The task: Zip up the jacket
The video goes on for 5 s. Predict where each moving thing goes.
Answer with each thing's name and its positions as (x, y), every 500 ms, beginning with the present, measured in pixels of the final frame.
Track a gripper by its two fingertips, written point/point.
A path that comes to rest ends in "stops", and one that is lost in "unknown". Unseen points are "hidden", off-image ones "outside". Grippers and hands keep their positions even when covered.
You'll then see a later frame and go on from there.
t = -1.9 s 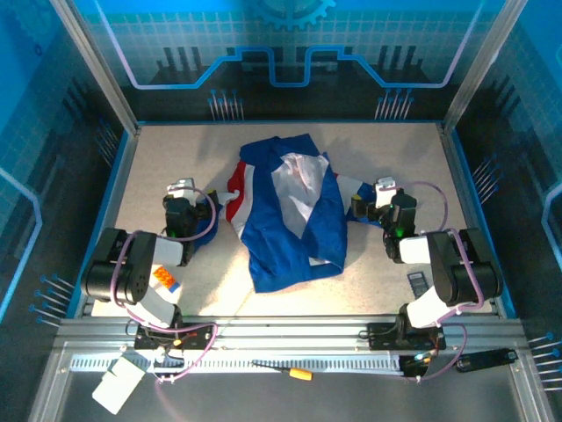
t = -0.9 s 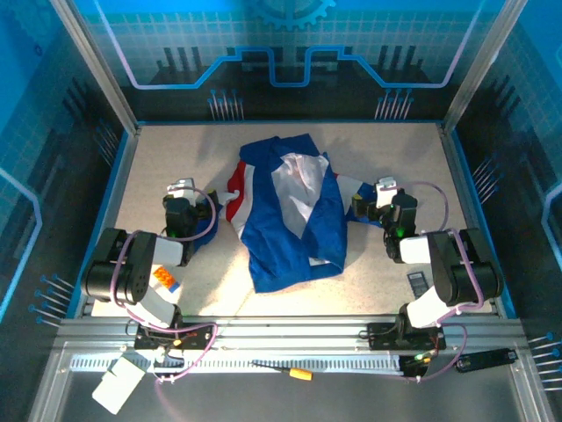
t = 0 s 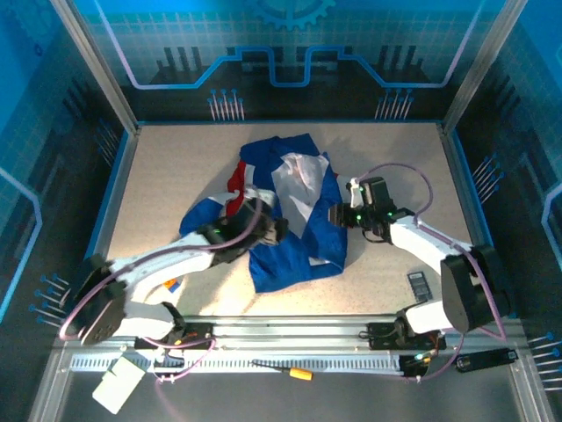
robot's left gripper: (263, 220)/(282, 223) (290, 254)/(301, 257) (268, 239)/(268, 239) (263, 252)/(270, 250) (261, 253)/(261, 253) (263, 246)/(263, 246) (262, 242)/(262, 242) (261, 243)/(261, 243) (260, 241)/(260, 241) (257, 245)/(258, 245) (254, 245)/(267, 246)
robot's right gripper: (332, 214)/(344, 214) (325, 238)/(335, 238) (330, 237)/(341, 237) (320, 241)/(330, 237) (300, 250)/(309, 247) (280, 257)/(288, 259) (267, 257)/(276, 261) (267, 257)/(276, 263) (261, 259)/(267, 262) (261, 252)/(262, 253) (283, 236)/(283, 236)

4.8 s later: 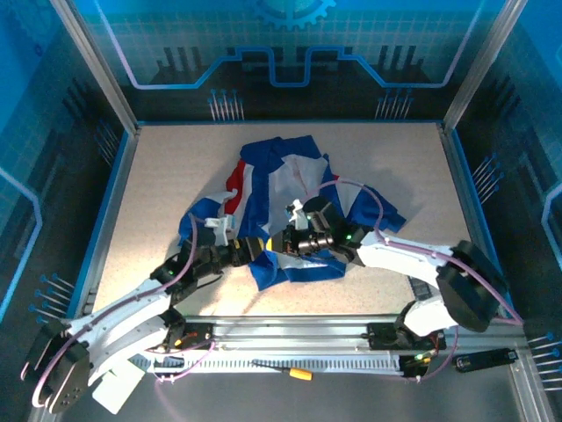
robot's left gripper: (250, 245)/(262, 243) (273, 250)/(291, 267) (284, 239)/(298, 252) (269, 249)/(269, 249) (261, 251)/(261, 252) (266, 252)/(266, 252) (267, 251)/(268, 251) (266, 254)/(267, 255) (265, 249)/(277, 265) (252, 241)/(266, 242) (274, 247)/(282, 241)
robot's right gripper: (269, 248)/(269, 248) (294, 244)/(295, 244) (299, 248)/(300, 248) (302, 233)/(314, 236) (285, 243)/(295, 252) (273, 245)/(282, 256) (270, 244)/(273, 249) (279, 243)/(279, 243) (278, 232)/(278, 232) (285, 234)/(285, 234) (284, 235)/(284, 235)

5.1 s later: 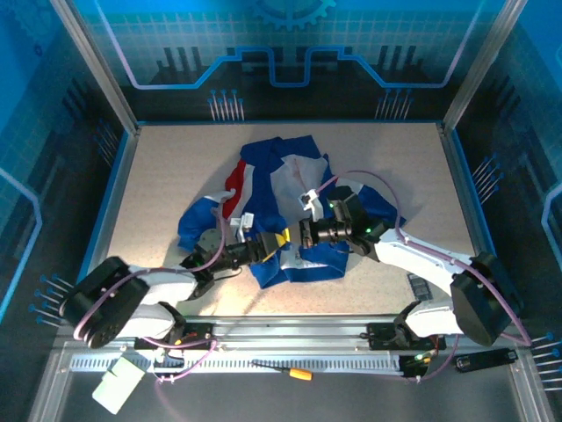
robot's left gripper: (279, 246)/(285, 241) (286, 240)/(286, 240) (287, 242)/(287, 242) (287, 242)/(289, 239) (292, 238)/(292, 238) (276, 235)/(276, 235) (263, 245)/(263, 245) (261, 248)/(261, 248) stops
robot's right gripper: (285, 235)/(285, 235) (290, 226)/(295, 225) (289, 229)/(295, 230) (290, 227)/(290, 227) (287, 224)/(287, 224) (310, 226)/(319, 227) (307, 253)/(315, 252) (302, 250)/(313, 249) (307, 254)/(310, 253) (309, 249)/(310, 249) (307, 256)/(313, 255)

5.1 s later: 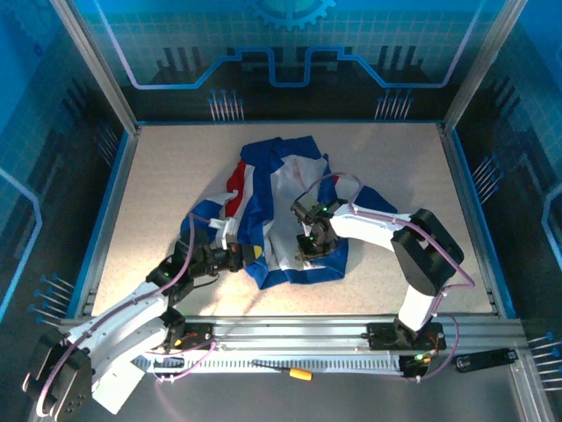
robot's right gripper: (307, 258)/(313, 256) (303, 254)/(312, 252) (296, 244)/(308, 244) (301, 244)/(311, 243) (315, 238)/(315, 238) (311, 258)/(320, 251) (306, 261)/(313, 250) (310, 252)/(314, 247) (318, 244)/(318, 244) (312, 273)/(313, 273) (317, 289)/(317, 289)

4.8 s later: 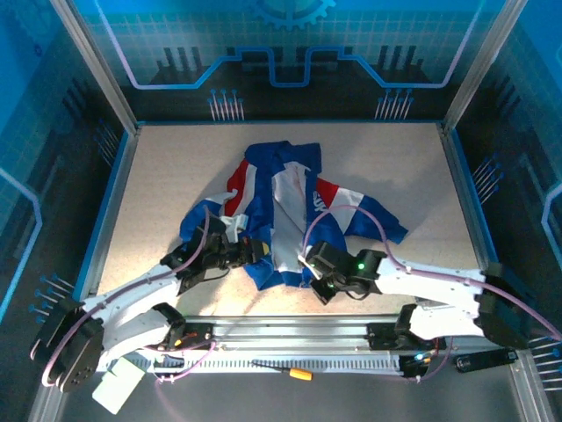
robot's left gripper: (267, 250)/(267, 249) (268, 249)/(268, 249) (268, 248)/(268, 248) (267, 248)/(267, 248) (266, 250)/(266, 249) (265, 250)/(265, 250) (264, 252)/(264, 252) (264, 252)/(264, 252) (272, 248)/(272, 248) (294, 228)/(294, 228) (294, 227)/(294, 227)
robot's right gripper: (316, 285)/(316, 285) (316, 302)/(319, 300) (310, 293)/(322, 288) (300, 284)/(312, 280) (302, 283)/(313, 280) (307, 277)/(310, 276) (309, 280)/(314, 279) (313, 278)/(313, 278) (308, 262)/(308, 262) (306, 239)/(306, 239) (314, 228)/(314, 228)

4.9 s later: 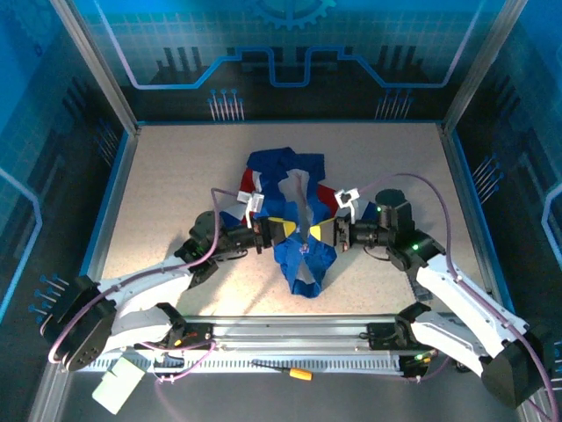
robot's left gripper: (294, 225)/(294, 225) (295, 234)/(295, 234) (296, 232)/(296, 232) (299, 238)/(299, 238) (299, 231)/(299, 232) (301, 234)/(301, 234) (298, 231)/(298, 231) stops

